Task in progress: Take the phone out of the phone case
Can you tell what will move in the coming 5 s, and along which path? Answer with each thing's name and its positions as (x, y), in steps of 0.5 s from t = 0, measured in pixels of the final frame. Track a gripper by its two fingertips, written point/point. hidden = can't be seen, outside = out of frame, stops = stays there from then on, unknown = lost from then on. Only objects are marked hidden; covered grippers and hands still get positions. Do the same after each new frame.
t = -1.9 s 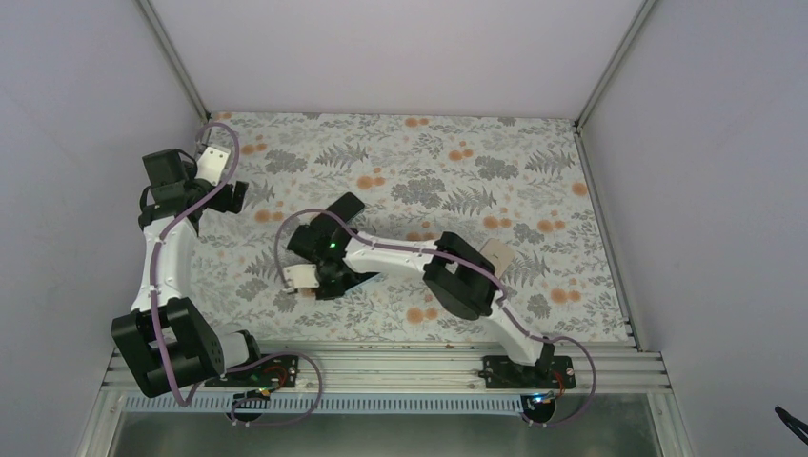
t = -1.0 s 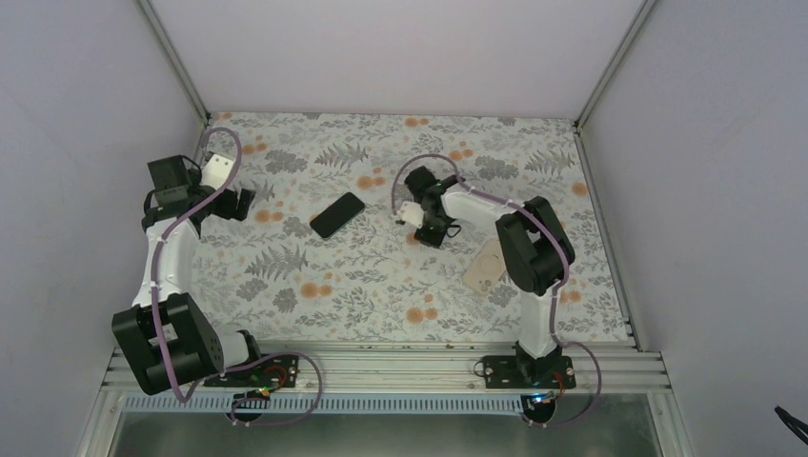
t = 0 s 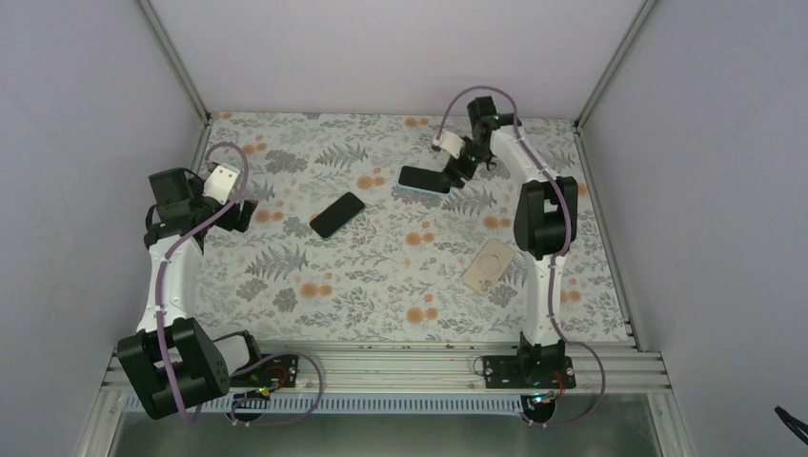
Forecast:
black smartphone: (424, 179) (424, 179) (424, 179) (424, 179) (424, 182) (415, 191) (387, 179) (376, 178) (372, 189) (377, 213) (380, 229)
light blue phone case: (424, 181) (424, 181) (424, 181) (424, 181) (424, 183) (415, 192) (387, 179) (376, 179) (372, 190) (377, 213) (381, 228)
robot's left gripper: (217, 186)/(255, 203) (218, 187)/(256, 204) (219, 187)/(256, 204) (220, 187)/(257, 203) (220, 179)/(257, 196) (305, 141)/(329, 163) (353, 161)/(361, 168) (357, 168)/(363, 169) (358, 176)/(359, 176) (381, 204)/(381, 207) (374, 221)/(374, 225)
robot's right gripper: (443, 184)/(455, 161) (432, 188)/(438, 162) (429, 194)/(437, 170) (430, 197)/(437, 173) (434, 195)/(440, 175) (420, 207)/(427, 184) (401, 196)/(409, 168) (388, 196)/(396, 167) (380, 199)/(387, 169) (401, 232)/(398, 202) (414, 252)/(408, 226)

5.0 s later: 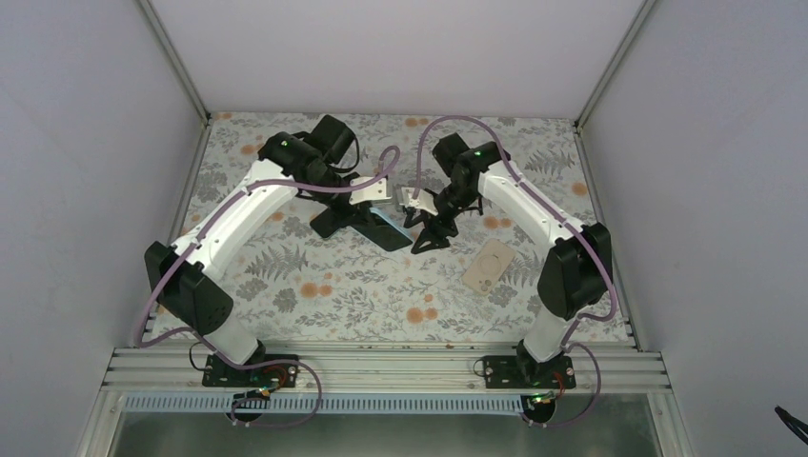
black smartphone: (380, 228) (379, 224) (379, 235) (378, 252) (377, 248) (378, 242) (376, 238) (372, 231) (370, 223) (369, 208) (365, 187)
light blue phone case: (381, 227) (380, 223) (380, 234) (379, 251) (378, 247) (380, 241) (377, 236) (373, 230) (371, 221) (370, 207) (367, 186)
robot's left gripper: (374, 221)/(374, 225) (375, 220)/(375, 224) (374, 229)/(374, 234) (367, 246)/(367, 250) (370, 242)/(370, 246) (369, 233)/(369, 237) (368, 230)/(368, 234) (366, 226)/(365, 230) (365, 217)/(365, 221) (370, 197)/(371, 201) (368, 177)/(369, 181)
robot's right gripper: (414, 252)/(408, 226) (413, 249)/(409, 228) (411, 228)/(408, 209) (418, 204)/(419, 185) (421, 241)/(419, 218) (416, 255)/(413, 233) (413, 252)/(410, 232) (408, 239)/(408, 221) (399, 230)/(401, 208) (375, 214)/(372, 191) (372, 196)/(372, 194)

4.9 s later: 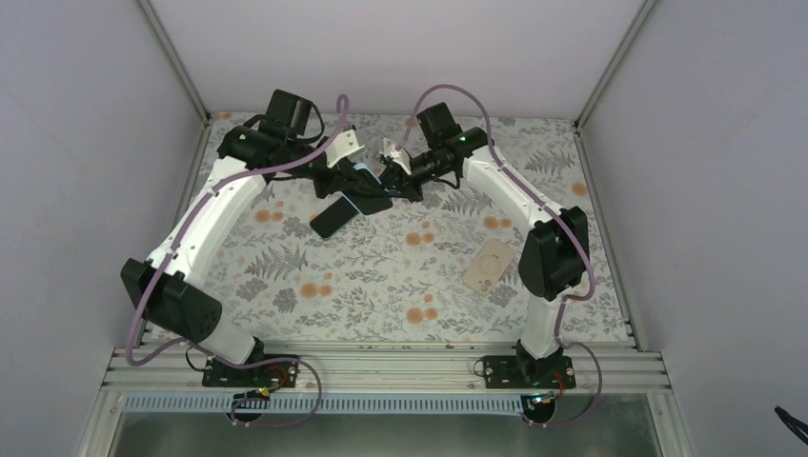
black smartphone: (364, 189) (376, 173) (409, 126) (419, 89) (416, 84) (415, 80) (415, 81) (412, 77) (418, 70) (424, 66) (428, 60)
light blue phone case: (365, 188) (377, 173) (409, 126) (420, 89) (417, 84) (417, 80) (417, 81) (413, 77) (420, 70) (426, 66) (431, 61)
robot's left gripper: (366, 177)/(367, 180) (368, 104)/(381, 149) (349, 97)/(376, 144) (402, 103)/(423, 145) (401, 102)/(423, 141) (401, 93)/(426, 130) (394, 88)/(420, 125) (392, 81)/(419, 117) (381, 78)/(409, 98) (396, 82)/(415, 93) (407, 82)/(415, 85)
robot's right gripper: (370, 195)/(369, 193) (388, 183)/(387, 181) (436, 133)/(438, 132) (425, 106)/(427, 106) (422, 104)/(424, 104) (420, 100)/(422, 100) (420, 102)/(422, 102) (414, 101)/(416, 101) (414, 95)/(416, 95) (419, 94)/(421, 93) (422, 88)/(424, 87)

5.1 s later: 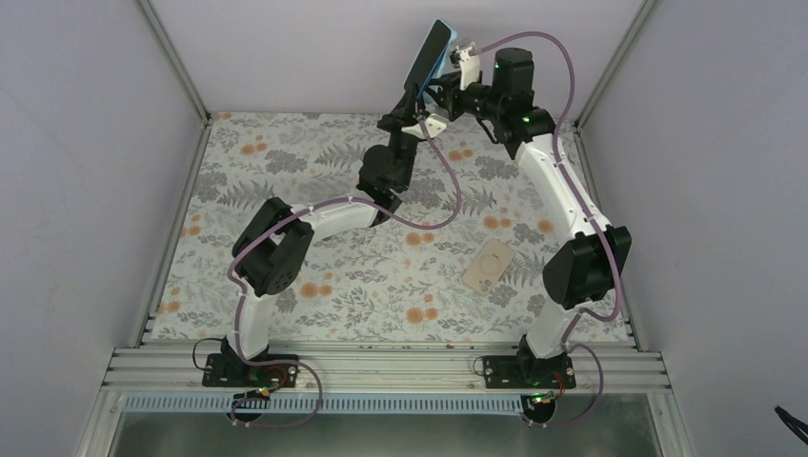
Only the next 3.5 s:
black smartphone: (429, 58) (417, 77) (341, 131) (265, 185) (272, 217) stops
light blue phone case: (432, 59) (438, 83) (446, 137) (453, 191) (452, 200) (452, 205) stops
robot's left gripper: (411, 83)/(415, 84) (397, 92)/(399, 94) (267, 87)/(269, 89) (251, 191)/(252, 193) (256, 223)/(257, 225) (260, 216)/(275, 247) (252, 147)/(285, 182) (148, 169)/(198, 173)
robot's right gripper: (423, 88)/(424, 87) (442, 102)/(444, 101) (473, 168)/(475, 167) (461, 205)/(462, 205) (458, 215)/(459, 214) (453, 221)/(463, 219) (479, 188)/(513, 171) (551, 182)/(599, 186)

